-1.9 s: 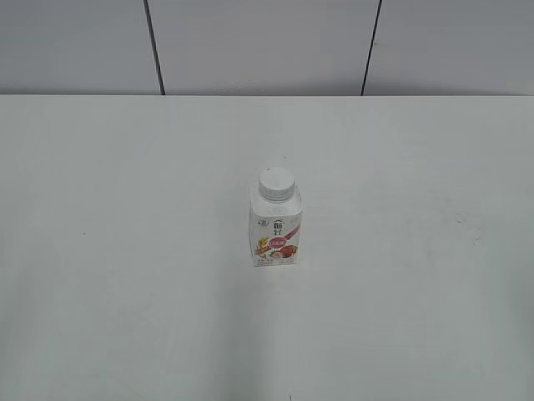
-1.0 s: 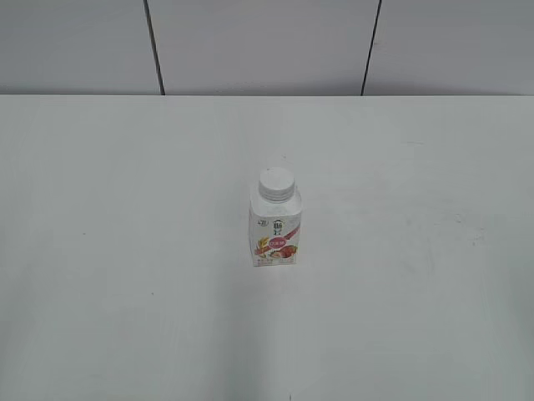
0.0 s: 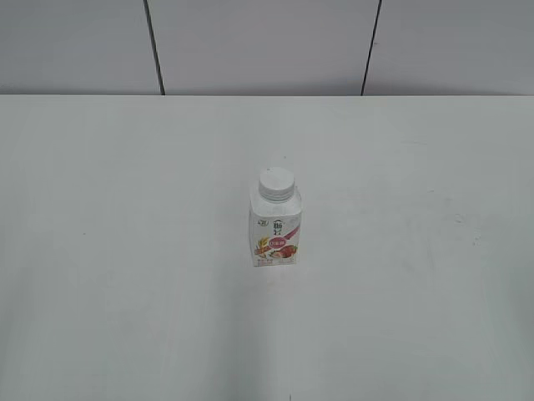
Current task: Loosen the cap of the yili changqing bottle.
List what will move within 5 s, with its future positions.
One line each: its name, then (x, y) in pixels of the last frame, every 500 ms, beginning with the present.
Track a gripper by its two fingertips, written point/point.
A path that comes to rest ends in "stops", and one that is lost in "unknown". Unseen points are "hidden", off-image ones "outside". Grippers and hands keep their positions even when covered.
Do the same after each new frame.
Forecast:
robot's left gripper: outside outside outside outside outside outside outside/(22, 101) (108, 122)/(131, 137) (179, 176)/(185, 206) (220, 191)/(229, 224) (251, 185)/(259, 219)

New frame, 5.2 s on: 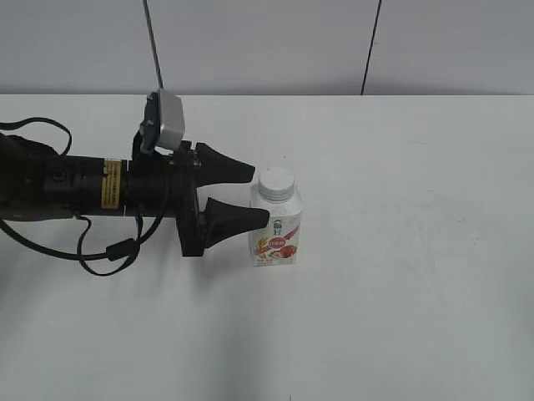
robot's left gripper: (259, 181)/(268, 215) (260, 186)/(270, 216) (263, 193)/(269, 213) (261, 188)/(270, 224) (267, 182)/(275, 220) (278, 192)/(284, 223) stops
robot's right gripper: outside outside outside outside outside outside outside outside (507, 163)/outside (426, 134)/(466, 134) (305, 146)/(344, 138)

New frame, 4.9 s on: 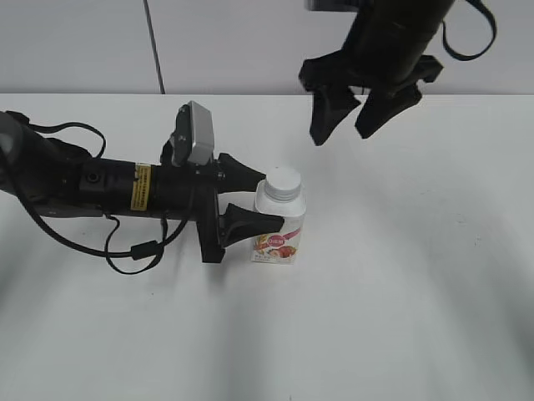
white yogurt bottle: (279, 221) (279, 221) (279, 221) (279, 221) (279, 221) (286, 209) (285, 219) stops
white bottle cap: (283, 181) (283, 181) (284, 181) (284, 181) (284, 182) (280, 165) (274, 157) (307, 101) (390, 78) (423, 134) (437, 190)
robot's right gripper: (319, 138)/(358, 132) (273, 173)/(312, 164) (260, 177)/(298, 169) (265, 191)/(302, 181) (267, 192)/(295, 184) (272, 181)/(282, 160) (275, 175)/(271, 151) (303, 117)/(312, 93) (374, 86)/(398, 74) (447, 155)/(474, 150) (418, 201)/(444, 198)

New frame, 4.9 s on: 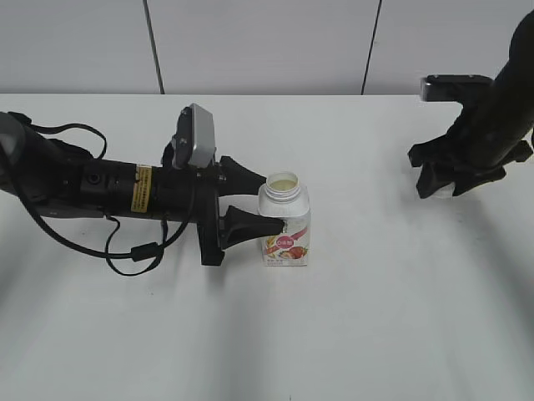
white bottle cap: (440, 187) (429, 201) (421, 211) stops
robot's left gripper: (279, 194)/(284, 223) (280, 195)/(284, 224) (282, 194)/(286, 231) (246, 201)/(243, 243) (157, 110)/(171, 148) outside/(28, 53) outside outside outside outside outside
robot's right gripper: (423, 193)/(449, 190) (411, 212)/(437, 210) (408, 208)/(446, 206) (419, 170)/(460, 169) (438, 116)/(481, 115) (480, 66)/(528, 60) outside outside outside outside outside

